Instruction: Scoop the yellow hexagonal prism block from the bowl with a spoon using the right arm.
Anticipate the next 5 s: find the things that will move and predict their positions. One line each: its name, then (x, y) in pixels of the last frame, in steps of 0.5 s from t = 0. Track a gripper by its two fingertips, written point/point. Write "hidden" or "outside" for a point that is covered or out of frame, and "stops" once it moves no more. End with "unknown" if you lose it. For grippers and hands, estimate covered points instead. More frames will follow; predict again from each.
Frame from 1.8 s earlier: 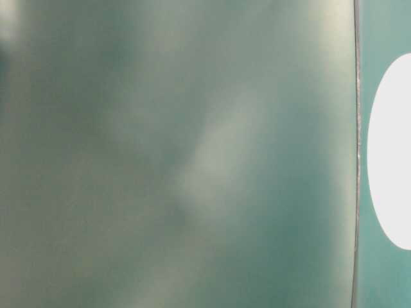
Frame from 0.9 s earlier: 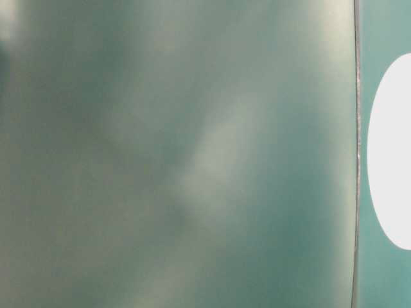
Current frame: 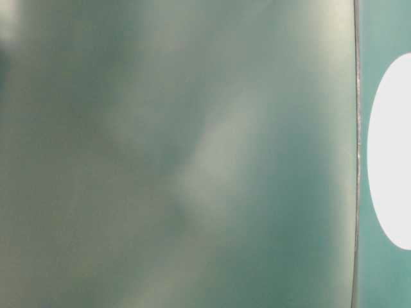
red plastic spoon: hidden hidden hidden hidden hidden hidden hidden (380, 47) (345, 58) (347, 55) (374, 57)
robot's right gripper: outside outside outside outside outside outside outside outside outside/(301, 6) (299, 4)/(305, 21) (342, 38)/(340, 48)

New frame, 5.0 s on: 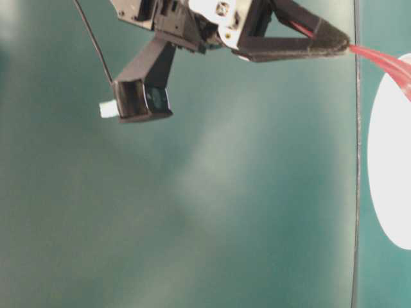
red plastic spoon: (375, 57) (381, 59) (385, 75) (388, 96) (377, 117) (359, 113) (370, 79) (384, 73) (386, 90) (388, 106) (388, 115)
robot's right gripper: (343, 38)/(341, 49) (361, 53)/(354, 62) (402, 62)/(390, 71) (410, 106)/(396, 110) (369, 128)/(360, 127) (317, 99)/(316, 102) (343, 63)/(338, 67) (395, 72)/(382, 75) (403, 107)/(390, 106) (396, 130)/(384, 126) (394, 135)/(383, 129)

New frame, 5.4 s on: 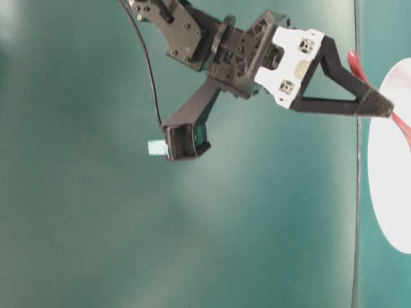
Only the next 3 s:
red plastic spoon: (387, 110) (387, 100) (375, 103) (351, 110) (294, 121) stops
yellow hexagonal block: hidden (407, 162) (392, 163) (362, 167) (303, 177) (301, 178) (300, 179)
robot's right gripper: (386, 122)/(376, 117) (375, 97)/(367, 94) (370, 80)/(364, 77) (328, 93)/(326, 90) (270, 101)/(275, 98) (269, 101)/(275, 99) (268, 103)/(273, 100)

